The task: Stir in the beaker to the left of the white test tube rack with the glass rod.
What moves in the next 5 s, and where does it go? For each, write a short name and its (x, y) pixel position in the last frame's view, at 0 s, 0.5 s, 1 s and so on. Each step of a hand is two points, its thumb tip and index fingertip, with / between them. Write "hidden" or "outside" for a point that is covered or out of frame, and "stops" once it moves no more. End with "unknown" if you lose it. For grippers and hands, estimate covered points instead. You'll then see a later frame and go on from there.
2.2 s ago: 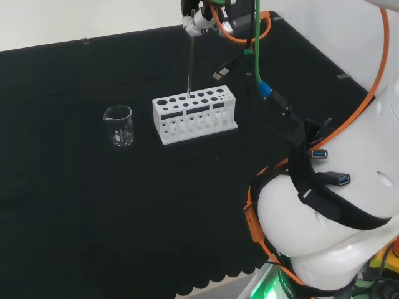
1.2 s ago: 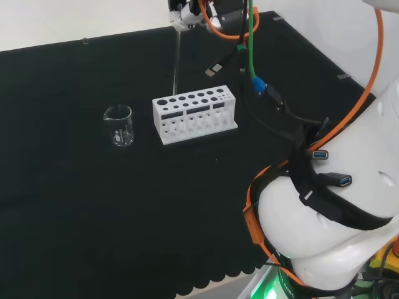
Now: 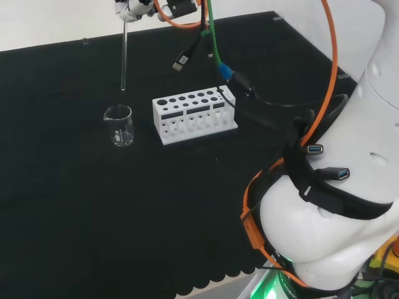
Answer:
glass rod: (124, 44) (115, 52) (111, 57) (115, 61) (121, 70) (121, 81) (117, 88) (116, 94) (118, 93) (119, 94) (115, 93)
robot hand: (126, 18)/(120, 13) (116, 26)/(111, 21) (113, 32)/(107, 27) (116, 37)/(111, 31) (121, 46)/(115, 41) (120, 57)/(114, 52) (116, 65)/(110, 60) (115, 70)/(108, 65) (116, 69)/(110, 64) (118, 70)/(112, 65) (114, 69)/(108, 64)

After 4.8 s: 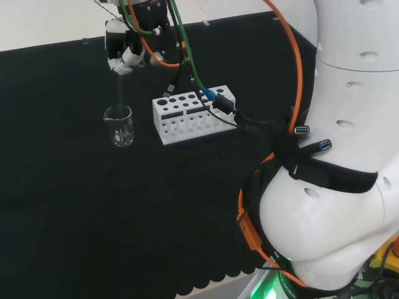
glass rod: (120, 94) (107, 92) (115, 88) (125, 93) (122, 96) (113, 92) (120, 92) (126, 94) (121, 100) (109, 96) (110, 94)
robot hand: (120, 70)/(113, 65) (105, 67)/(99, 62) (114, 64)/(108, 59) (124, 69)/(118, 64) (120, 73)/(114, 68) (111, 68)/(105, 63) (118, 67)/(112, 62) (125, 70)/(118, 65) (119, 77)/(113, 72) (107, 72)/(101, 67) (108, 70)/(101, 65)

